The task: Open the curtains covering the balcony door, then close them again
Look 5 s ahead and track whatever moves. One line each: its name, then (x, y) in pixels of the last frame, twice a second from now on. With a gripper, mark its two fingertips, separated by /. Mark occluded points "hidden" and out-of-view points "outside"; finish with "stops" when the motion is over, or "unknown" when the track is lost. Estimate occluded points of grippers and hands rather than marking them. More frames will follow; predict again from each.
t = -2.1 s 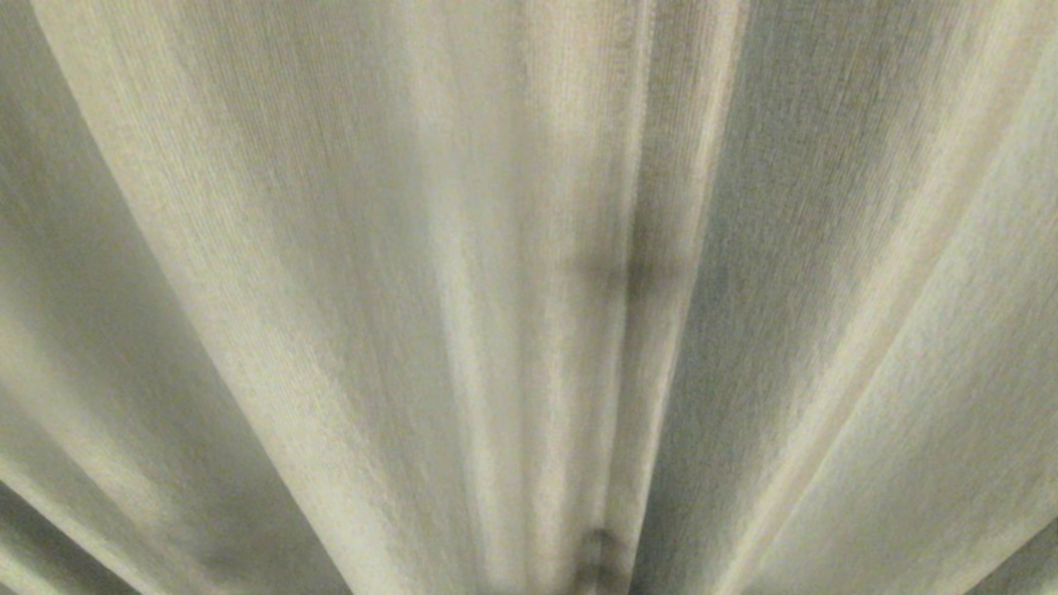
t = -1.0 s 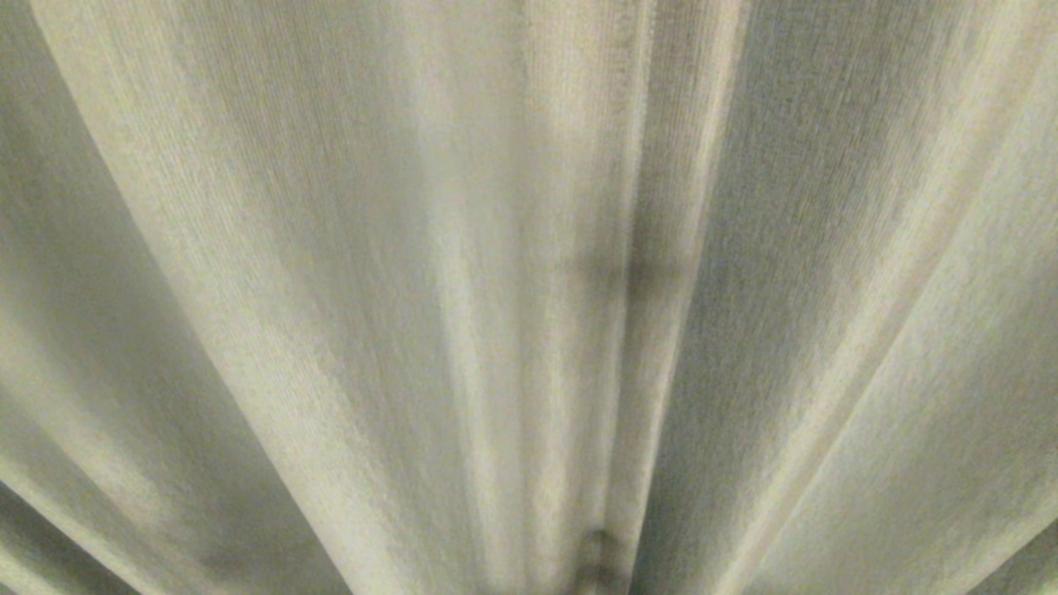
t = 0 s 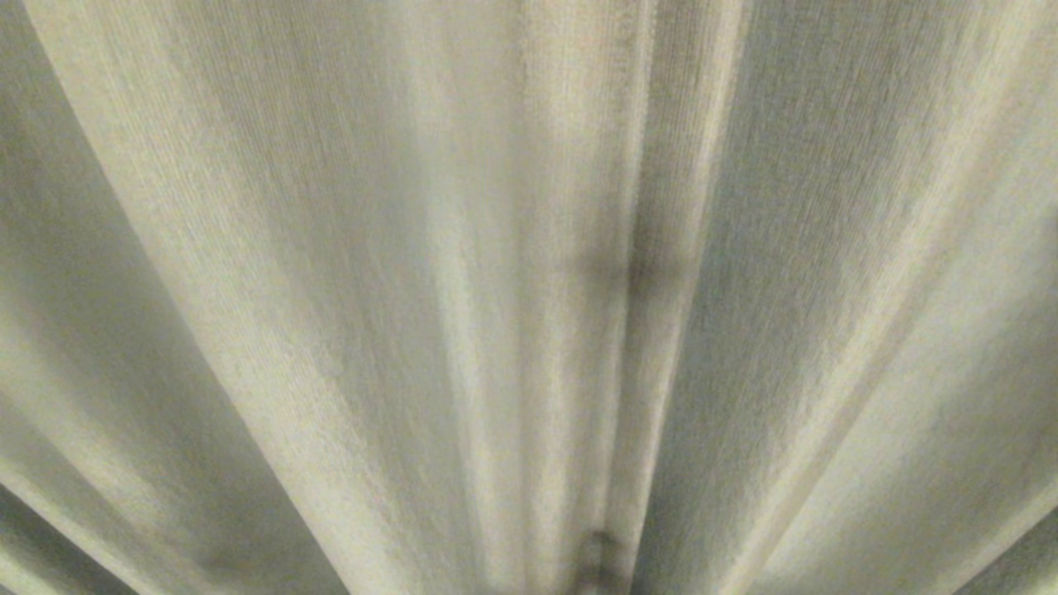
beige blackout curtain: (344, 289) (344, 289) (344, 289) (346, 289) (348, 288) (348, 288) (345, 288) (342, 288) (304, 295) (234, 308) (163, 343)
beige blackout curtain: (873, 309) (873, 309) (875, 309) (876, 309) (878, 310) (879, 311) (877, 310) (888, 311) (909, 321) (915, 333) (928, 354)

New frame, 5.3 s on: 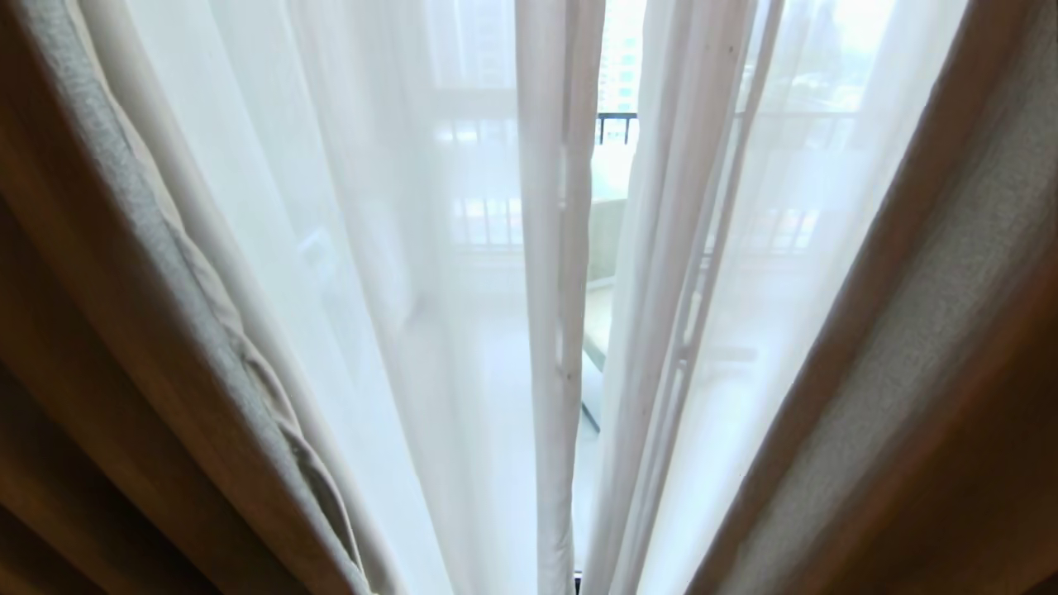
beige blackout curtain: (126, 367) (99, 417) (87, 457) (75, 498) (63, 531) (50, 547) (38, 561) (28, 567) (18, 572) stops
beige blackout curtain: (936, 367) (953, 416) (967, 456) (980, 493) (997, 528) (1022, 557) (1043, 582) hidden hidden hidden hidden
robot's right gripper: outside outside outside outside outside outside outside outside outside (1029, 583)/(1031, 582) outside

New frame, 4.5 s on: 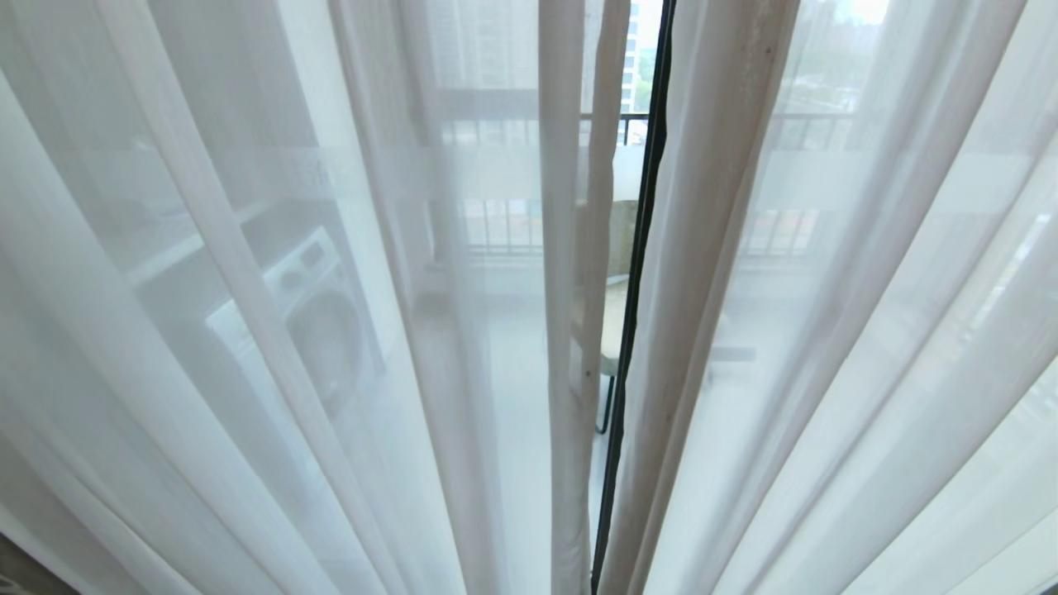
beige blackout curtain: (17, 575) (19, 576) (21, 575) (25, 573) (30, 571) (34, 568) stops
robot's right gripper: (1027, 587)/(1029, 586) outside outside stops

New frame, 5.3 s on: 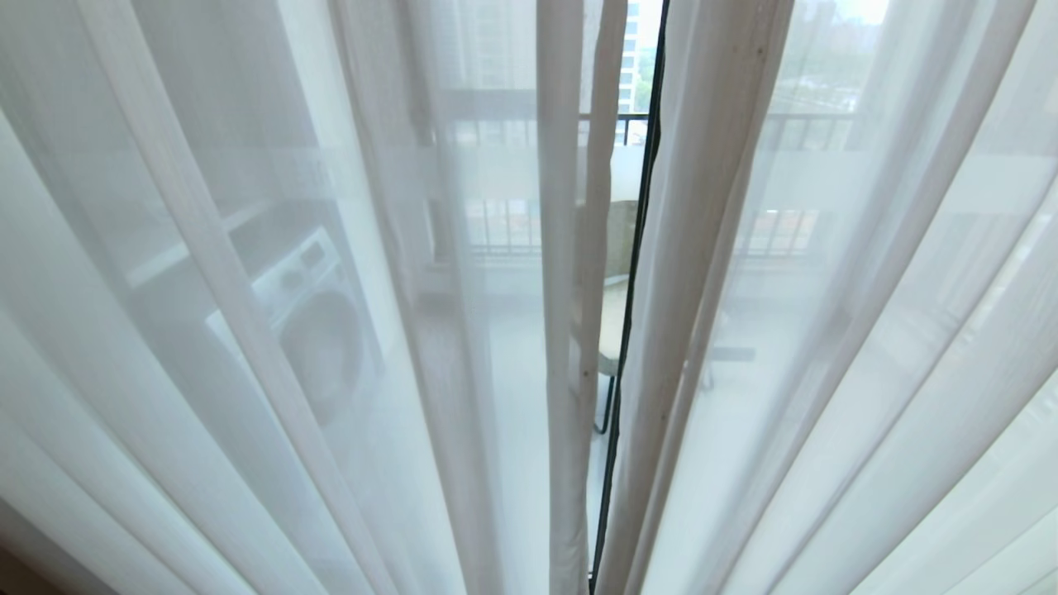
robot's left gripper: outside outside outside outside outside outside (351, 62)/(352, 61) (420, 38)/(423, 36) (450, 76)/(521, 47) (473, 82)/(616, 52) (488, 29)/outside

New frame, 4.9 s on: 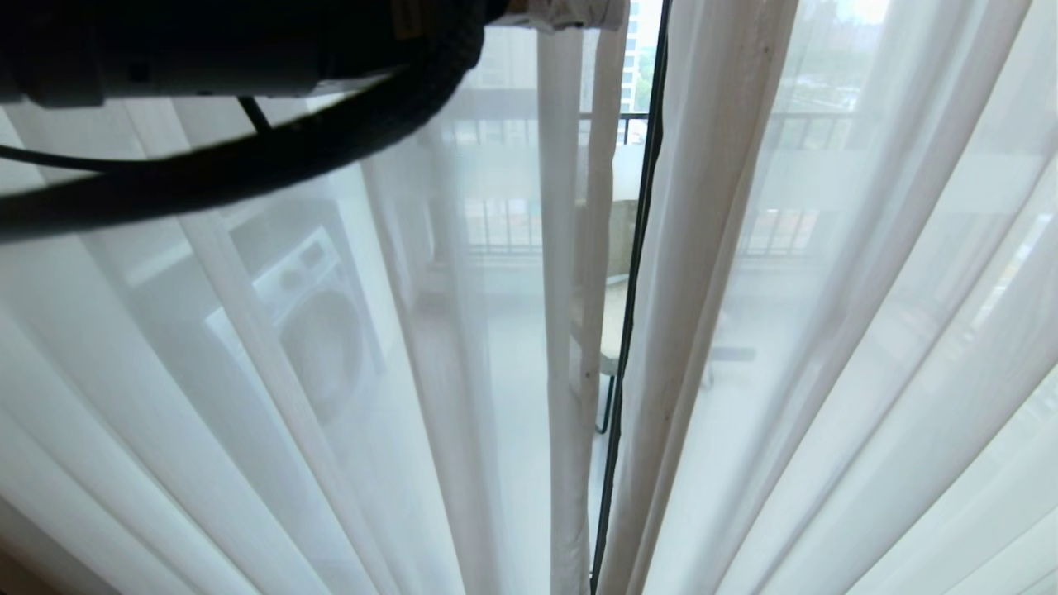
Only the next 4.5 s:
white sheer curtain: (304, 291) (304, 291) (302, 292) (299, 293) (296, 295) (293, 296) (279, 298) (264, 301) (240, 306) (220, 309)
robot's left gripper: (479, 39)/outside (499, 17)/outside (484, 3)/outside outside outside outside outside outside outside outside

